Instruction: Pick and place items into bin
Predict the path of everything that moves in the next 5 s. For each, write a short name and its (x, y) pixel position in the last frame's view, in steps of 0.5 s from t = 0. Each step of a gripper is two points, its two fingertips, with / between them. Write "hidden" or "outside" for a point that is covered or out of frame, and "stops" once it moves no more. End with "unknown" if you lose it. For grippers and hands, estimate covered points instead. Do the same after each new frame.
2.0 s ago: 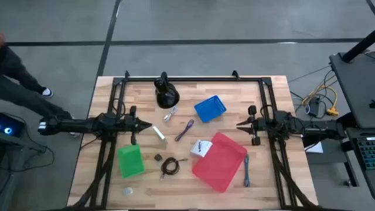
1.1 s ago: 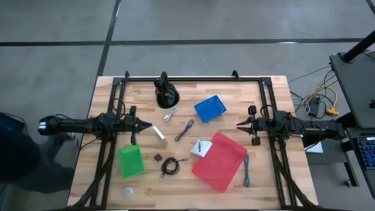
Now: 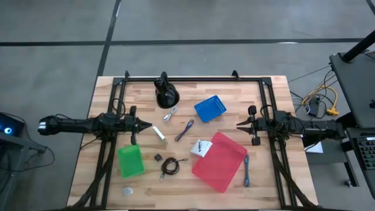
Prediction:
robot's left gripper: (152, 126)/(152, 126) (152, 126)/(152, 126) (152, 126)/(152, 126) (152, 126)/(152, 126) (152, 126)/(152, 126) (152, 126)/(152, 126) (152, 126)/(152, 126) (152, 126)/(152, 126) (152, 125)/(152, 125) (150, 119)/(150, 119) (150, 114)/(150, 115)
robot's right gripper: (236, 128)/(235, 126) (236, 128)/(235, 126) (236, 128)/(235, 126) (236, 128)/(235, 126) (236, 128)/(235, 126) (236, 128)/(235, 126) (236, 128)/(235, 126) (236, 128)/(235, 126) (237, 125)/(237, 124) (239, 124)/(239, 122) (241, 122)/(241, 120)

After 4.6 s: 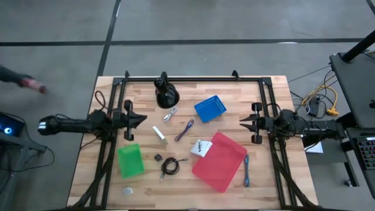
robot's left gripper: (149, 118)/(149, 118) (151, 114)/(151, 116) (154, 116)/(154, 123) (159, 118)/(159, 125) (165, 126)/(164, 132) (167, 130)/(165, 137) (169, 133)/(167, 139) (165, 133)/(163, 139) (166, 130)/(163, 140) (165, 130)/(161, 140) (162, 129)/(159, 138)

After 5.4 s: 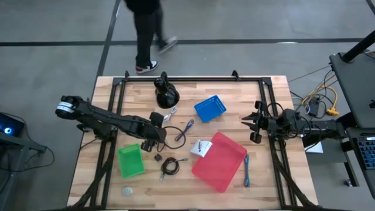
robot's left gripper: (161, 127)/(158, 137) (161, 126)/(158, 136) (161, 126)/(158, 136) (161, 126)/(158, 136) (161, 128)/(158, 135) (160, 129)/(159, 132) (160, 130)/(160, 131) (158, 128)/(158, 130) (154, 131)/(154, 132) (147, 136)/(148, 137) (138, 144)/(139, 146)

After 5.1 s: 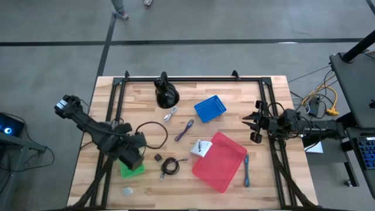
robot's left gripper: (137, 146)/(137, 147) (130, 148)/(130, 150) (127, 151)/(128, 152) (125, 150)/(125, 151) (125, 150)/(125, 152) (126, 151)/(126, 152) (127, 153)/(128, 154) (128, 154)/(129, 155) (128, 153)/(128, 155) stops

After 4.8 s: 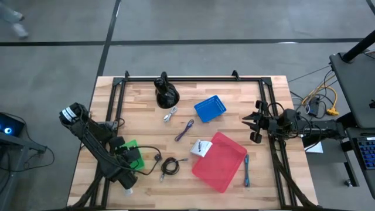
robot's left gripper: (126, 152)/(127, 154) (126, 150)/(128, 155) (127, 152)/(129, 157) (128, 154)/(129, 160) (127, 156)/(129, 161) (129, 157)/(130, 163) (129, 158)/(131, 164) (129, 158)/(131, 164) (131, 158)/(133, 164) (139, 155)/(141, 160) (153, 146)/(155, 152)

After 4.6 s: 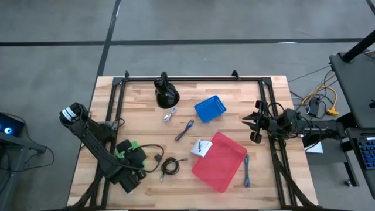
robot's left gripper: (140, 153)/(143, 158) (156, 146)/(158, 152) (160, 145)/(162, 149) (161, 146)/(161, 146) (160, 144)/(160, 144) (160, 143)/(160, 143) (160, 141)/(160, 141) (159, 138)/(159, 138) (160, 137)/(160, 137) (162, 140)/(162, 140) (172, 164)/(172, 165)
robot's right gripper: (241, 121)/(241, 120) (241, 121)/(241, 120) (241, 122)/(241, 120) (242, 126)/(242, 124) (236, 126)/(236, 121) (233, 136)/(232, 126) (226, 142)/(223, 132) (220, 145)/(216, 135) (217, 151)/(214, 142) (216, 149)/(213, 140) (216, 148)/(213, 139)

